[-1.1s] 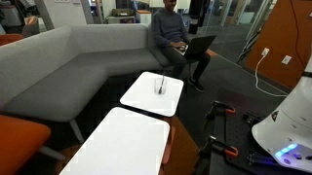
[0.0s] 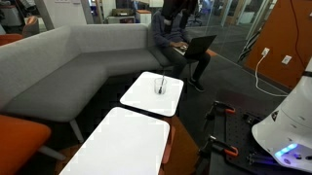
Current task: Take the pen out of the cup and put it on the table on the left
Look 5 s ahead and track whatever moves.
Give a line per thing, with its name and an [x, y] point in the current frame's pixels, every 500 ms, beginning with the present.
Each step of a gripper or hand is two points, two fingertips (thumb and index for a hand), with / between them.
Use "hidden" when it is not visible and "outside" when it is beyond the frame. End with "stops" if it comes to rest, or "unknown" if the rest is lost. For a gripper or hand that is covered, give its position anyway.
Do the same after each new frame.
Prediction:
hand on the left: [184, 44]/[187, 47] [184, 44]/[187, 46] [184, 44]/[187, 46] [182, 45]/[185, 48] [181, 47]/[182, 50] [182, 47]/[182, 50] [182, 46]/[183, 49] [184, 44]/[187, 47] [184, 44]/[186, 47] [183, 45]/[186, 47] [182, 45]/[183, 48]
gripper: [181, 28]/[168, 32] [161, 47]/[144, 50] [162, 57]/[147, 57] [169, 67]/[155, 66] [166, 73]/[156, 73] [162, 75]/[160, 75] [163, 78]/[160, 78] [162, 78]/[160, 79] [164, 80]/[160, 80] stops

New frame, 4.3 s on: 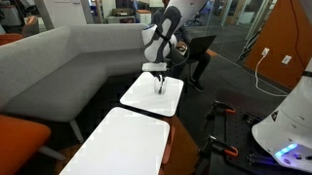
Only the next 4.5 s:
pen with black cap: [162, 83] [161, 83] [160, 82] [159, 81] [153, 73] [147, 71] [140, 100] [137, 122] [134, 136] [133, 137]
hand on the left: [184, 44]/[186, 47] [182, 45]/[184, 48] [181, 46]/[182, 49] [179, 47]/[180, 50] [178, 46]/[178, 50] [177, 46]/[177, 50] [179, 47]/[179, 51] [182, 48]/[183, 52] [185, 48]/[186, 52] [185, 47]/[186, 51]
gripper: [164, 80]/[160, 80] [164, 81]/[159, 81] [162, 83]/[160, 83] [160, 81]/[159, 80] [161, 64]/[159, 64] [148, 68]/[146, 68] [141, 96]/[139, 97] [138, 125]/[136, 126] [133, 131]/[128, 134] [125, 112]/[111, 119]

